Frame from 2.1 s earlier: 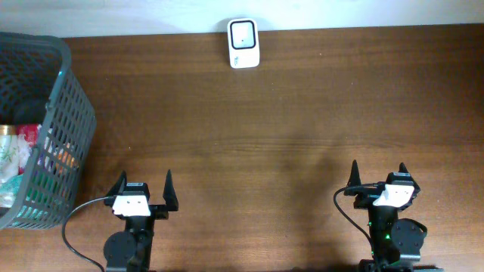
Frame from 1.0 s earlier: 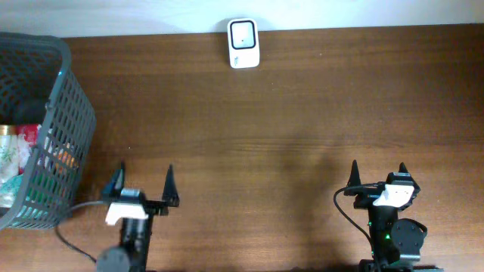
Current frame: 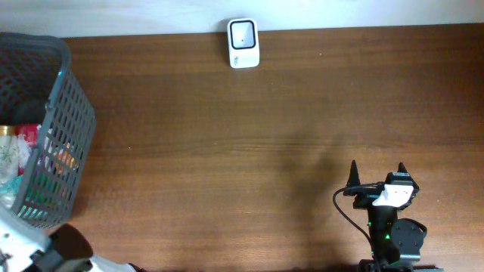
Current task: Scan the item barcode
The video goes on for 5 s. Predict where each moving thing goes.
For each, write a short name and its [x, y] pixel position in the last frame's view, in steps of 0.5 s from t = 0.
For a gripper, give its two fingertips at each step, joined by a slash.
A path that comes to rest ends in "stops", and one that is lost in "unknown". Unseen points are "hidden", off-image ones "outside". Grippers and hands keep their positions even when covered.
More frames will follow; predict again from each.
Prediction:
red and purple soft pack: [34, 144] [24, 114] [14, 85] [138, 34] [237, 113] [246, 116] [253, 118] stops
white tube with gold cap: [6, 157] [12, 161] [17, 164] hidden [17, 164] [17, 164] [18, 164] [21, 164] hidden [2, 136] [57, 58]
teal plastic packet: [13, 188] hidden hidden hidden [11, 191] [11, 191] [11, 191] hidden hidden [47, 165] [47, 165]
jar with green lid: [44, 186] [44, 186] [44, 186] [44, 186] [44, 186] [44, 186] [44, 186] [44, 186] [49, 171] [60, 134] [60, 134]
small orange tissue pack: [67, 159] [68, 159] [69, 159] [69, 159] [69, 159] [69, 159] [69, 159] [69, 159] [71, 146] [75, 113] [75, 113]
robot's left gripper: outside [27, 144]/[56, 129] [6, 71]/[7, 70] [127, 13]/[128, 14] [247, 102]/[248, 102] [145, 20]/[192, 27] outside/[0, 86] outside/[24, 150] [14, 174]/[37, 168] outside [55, 38]/[55, 38]

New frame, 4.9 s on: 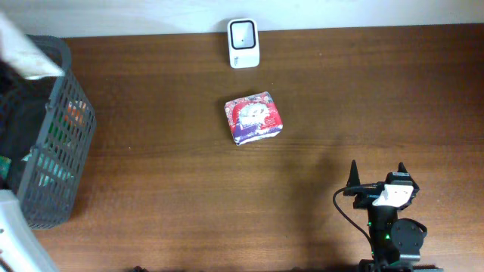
red and purple soft pack: [253, 118] [253, 118] [262, 116] [267, 116] stops
white tube with gold cap: [23, 51] [196, 83] [230, 122] stops
teal plastic packet: [47, 165] [47, 165] [47, 165] [47, 165] [48, 166] [50, 168] [13, 136] [96, 69] [185, 89] [216, 116] [216, 116]
robot's left gripper: outside [194, 82]/[194, 82] [230, 120]/[230, 120] [222, 99]/[244, 99] outside/[32, 28] [17, 167]/[41, 145] [29, 156]/[31, 154] [11, 37]/[13, 36] [205, 97]/[206, 97] [183, 75]/[218, 77] outside

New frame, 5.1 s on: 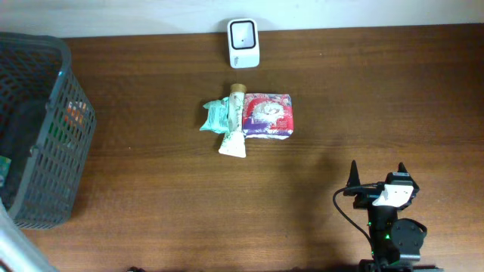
small green tissue pack: [2, 170] hidden hidden [5, 175] hidden hidden [129, 42] [186, 105] [183, 120] stops
robot's left gripper: outside outside/[13, 166] outside/[16, 176] outside/[12, 171] [21, 167]/[21, 167] outside [117, 38]/[117, 38] [183, 98]/[183, 98] [163, 82]/[199, 79] outside outside/[20, 80]

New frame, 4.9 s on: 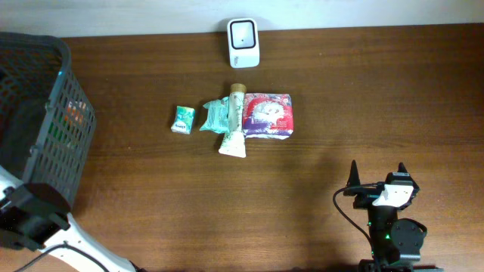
small green tissue pack: [183, 120] [183, 120] [183, 120] [183, 120] [183, 120] [183, 120] [183, 120] [183, 120] [183, 120] [185, 121] [193, 125]
jar with green lid: [60, 134] [60, 136] [59, 139] [58, 141] [57, 143] [56, 145] hidden [161, 70] [163, 88] [167, 108] [173, 109]
robot's left gripper: outside/[4, 74] [24, 130]/[50, 99] [43, 145]/[68, 118] [30, 152]/[55, 122] outside/[20, 114] [45, 151]/[65, 132] outside [88, 50]/[112, 38] [153, 100]/[172, 95] [160, 113]/[182, 104] [4, 20]/outside

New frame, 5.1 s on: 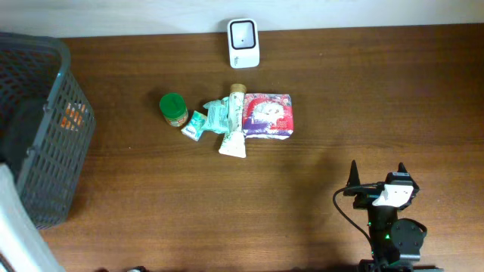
small orange tissue pack: [73, 116] [73, 118] [73, 119] [69, 110] [53, 57] [187, 130] [201, 156] stops
robot's left gripper: outside [30, 133]/[57, 119] [64, 121]/[83, 112] [40, 108]/[40, 108] [60, 66]/[60, 66] [196, 145]/[196, 145] [183, 153]/[215, 149] [48, 126]/[91, 107] outside [8, 190]/[8, 190] [45, 167]/[45, 167]

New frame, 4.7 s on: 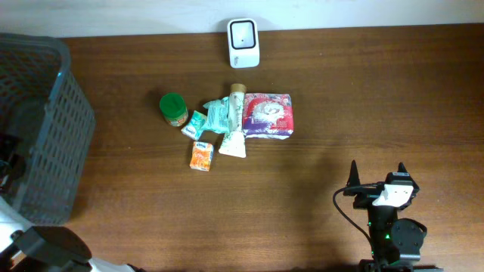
red and purple soft pack: [268, 116] [268, 116] [268, 116] [268, 116] [268, 116] [268, 116] [268, 116] [266, 116] [306, 113] [322, 114] [304, 119]
robot's left gripper: [29, 173]/[29, 173] [48, 163]/[51, 156] [47, 112]/[101, 99] [136, 82]/[180, 87] [122, 79]/[166, 76] stops
robot's right gripper: [355, 162]/[396, 163] [355, 162]/[396, 163] [355, 162]/[396, 163] [317, 182]/[350, 160] [335, 134]/[373, 104] [330, 131]/[363, 133] [302, 107]/[321, 116] [282, 112]/[302, 120] [297, 111]/[297, 111] [322, 124]/[347, 121] [302, 91]/[339, 90]

